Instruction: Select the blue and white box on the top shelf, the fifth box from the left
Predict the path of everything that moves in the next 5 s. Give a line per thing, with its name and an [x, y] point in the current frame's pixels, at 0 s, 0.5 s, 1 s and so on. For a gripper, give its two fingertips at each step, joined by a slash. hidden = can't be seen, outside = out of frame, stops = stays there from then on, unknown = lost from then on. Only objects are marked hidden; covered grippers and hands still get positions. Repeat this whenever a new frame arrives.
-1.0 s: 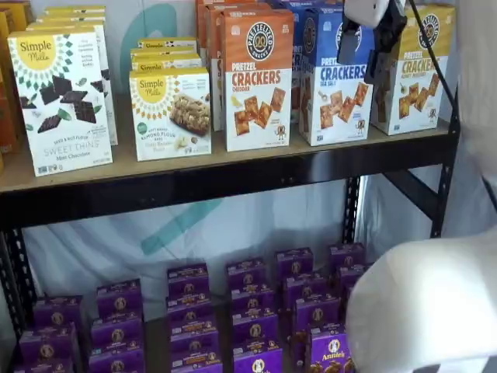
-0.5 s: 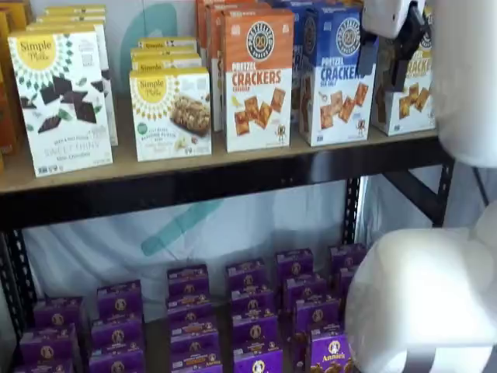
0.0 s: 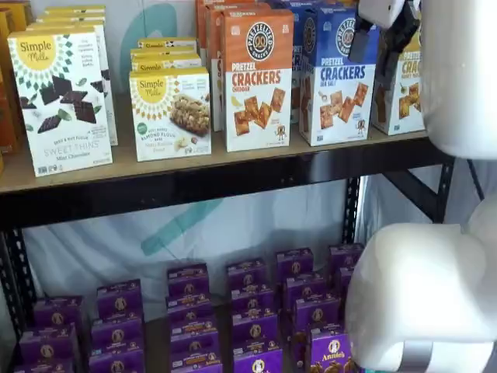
robot gripper: [355, 61]/[384, 81] [336, 30]/[357, 57] [329, 17]/[348, 40] [321, 3]/[338, 23] [320, 1]/[336, 21] [321, 5]/[336, 28] [322, 7]/[336, 31] [322, 10]/[336, 33] [322, 12]/[335, 34] [327, 20]/[341, 41] [329, 27]/[342, 47]

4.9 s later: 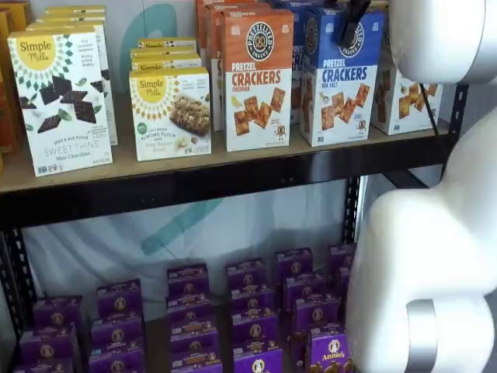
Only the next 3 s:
blue and white pretzel crackers box: [340, 76] [341, 77] [341, 77] [342, 76] [350, 76] [363, 85] [370, 95]
robot gripper: [329, 26]/[342, 47] [329, 30]/[341, 49] [329, 35]/[340, 51] [330, 36]/[340, 50] [337, 35]/[347, 49] [351, 42]/[361, 55] [358, 51]/[370, 65]

